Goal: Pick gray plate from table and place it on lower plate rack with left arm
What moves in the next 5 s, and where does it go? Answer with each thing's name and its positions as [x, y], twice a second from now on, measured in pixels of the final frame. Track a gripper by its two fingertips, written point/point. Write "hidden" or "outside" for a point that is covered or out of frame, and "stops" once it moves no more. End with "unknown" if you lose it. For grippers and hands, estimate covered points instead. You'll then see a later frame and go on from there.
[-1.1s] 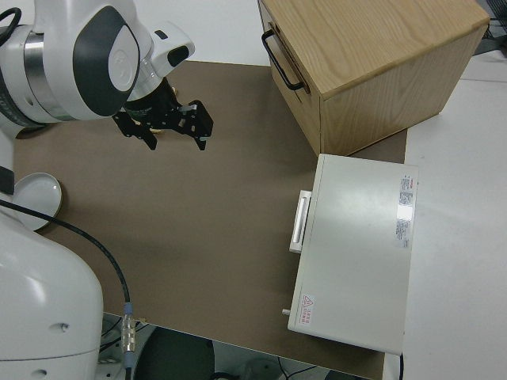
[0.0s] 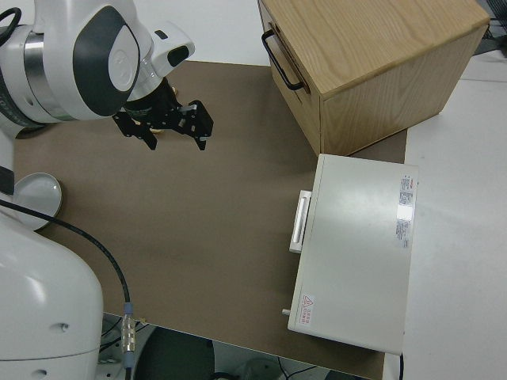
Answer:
gray plate: [35, 202] [35, 202] [36, 201] [37, 198] [39, 195] [34, 184] [29, 177] hidden hidden hidden hidden
left gripper: outside outside [20, 192]/[4, 197] [18, 192]/[7, 196] [16, 192]/[10, 195] [9, 182]/[5, 185] [4, 173]/[1, 177] outside outside outside outside

